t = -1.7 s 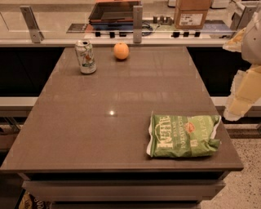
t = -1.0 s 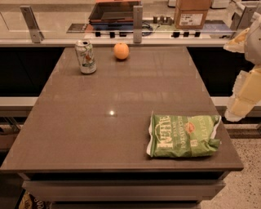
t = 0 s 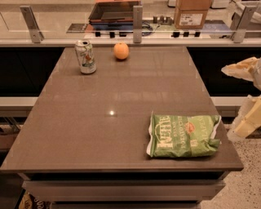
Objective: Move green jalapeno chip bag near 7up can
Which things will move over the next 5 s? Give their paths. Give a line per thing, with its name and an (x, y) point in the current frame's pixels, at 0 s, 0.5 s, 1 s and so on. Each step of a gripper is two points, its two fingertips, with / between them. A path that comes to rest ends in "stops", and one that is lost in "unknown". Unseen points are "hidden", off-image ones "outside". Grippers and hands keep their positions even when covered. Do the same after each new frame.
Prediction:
green jalapeno chip bag: (184, 136) (184, 136) (184, 136) (183, 136) (183, 136) (182, 135) (182, 134) (181, 131) stops
robot gripper with tan fingers: (222, 70)/(232, 139) (215, 79)/(222, 145) (209, 87)/(215, 149) (204, 93)/(209, 153) (198, 99)/(203, 155) (192, 105)/(198, 157) (188, 111)/(192, 153) (187, 116)/(187, 146) (187, 117)/(186, 143) stops

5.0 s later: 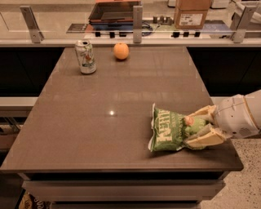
green jalapeno chip bag: (181, 130) (181, 116) (180, 103) (178, 86) (168, 75) (156, 66) (146, 60) (135, 58) (125, 60) (120, 63) (117, 65)
robot gripper with tan fingers: (187, 117)/(185, 142) (190, 105)/(185, 128) (193, 93)/(185, 113) (193, 76)/(183, 96) (182, 64)/(172, 83) (170, 55)/(160, 74) (158, 49)/(149, 67) (146, 47)/(139, 65) (135, 49)/(128, 66) (129, 52)/(123, 68) (125, 54)/(120, 70)

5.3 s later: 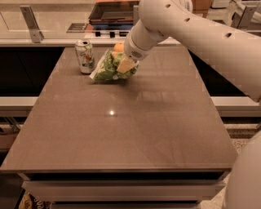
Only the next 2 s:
robot gripper with tan fingers: (122, 56)/(118, 71) (121, 57)/(117, 72) (121, 56)/(117, 75) (120, 55)/(116, 80) (119, 53)/(116, 84)

